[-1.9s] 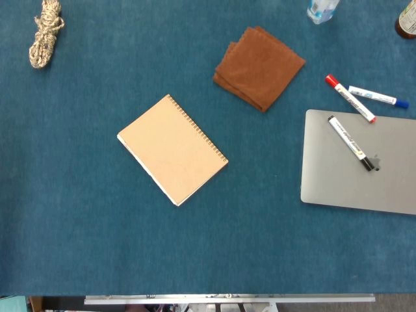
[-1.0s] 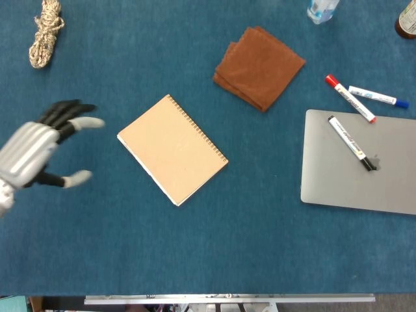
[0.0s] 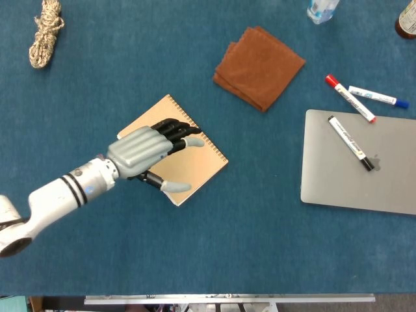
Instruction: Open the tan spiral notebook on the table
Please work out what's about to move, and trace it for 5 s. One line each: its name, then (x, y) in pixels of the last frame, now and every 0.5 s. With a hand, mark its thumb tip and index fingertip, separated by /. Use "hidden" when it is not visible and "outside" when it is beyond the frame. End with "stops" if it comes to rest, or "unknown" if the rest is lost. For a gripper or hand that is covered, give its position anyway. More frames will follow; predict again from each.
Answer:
tan spiral notebook: (173, 150) (173, 150) (173, 150) (173, 150) (151, 151) (134, 153) (134, 153) (134, 153) (134, 153) (134, 153) (145, 150)
five-fingered robot hand: (190, 187)/(203, 144) (212, 189)/(222, 148) (225, 188)/(231, 150) (226, 190)/(225, 157) (202, 197)/(201, 166) (182, 203)/(181, 172) (127, 177)/(162, 148) (110, 175)/(141, 148) (102, 176)/(132, 149) (103, 175)/(132, 147) (120, 175)/(148, 146)

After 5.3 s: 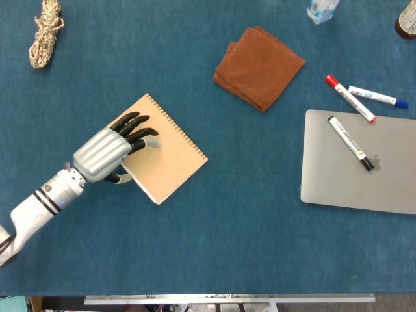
tan spiral notebook: (153, 148) (168, 135) (173, 134) (164, 134) (118, 137) (107, 139) (122, 143) (138, 148) (143, 149) stops
five-fingered robot hand: (132, 176)/(159, 146) (153, 161)/(172, 140) (163, 157)/(176, 151) (148, 153)/(160, 150) (95, 143)/(104, 145) (115, 145)/(123, 150) (156, 155)/(164, 162) (184, 174)/(206, 157) (163, 171)/(189, 132) (83, 150)/(92, 102) outside

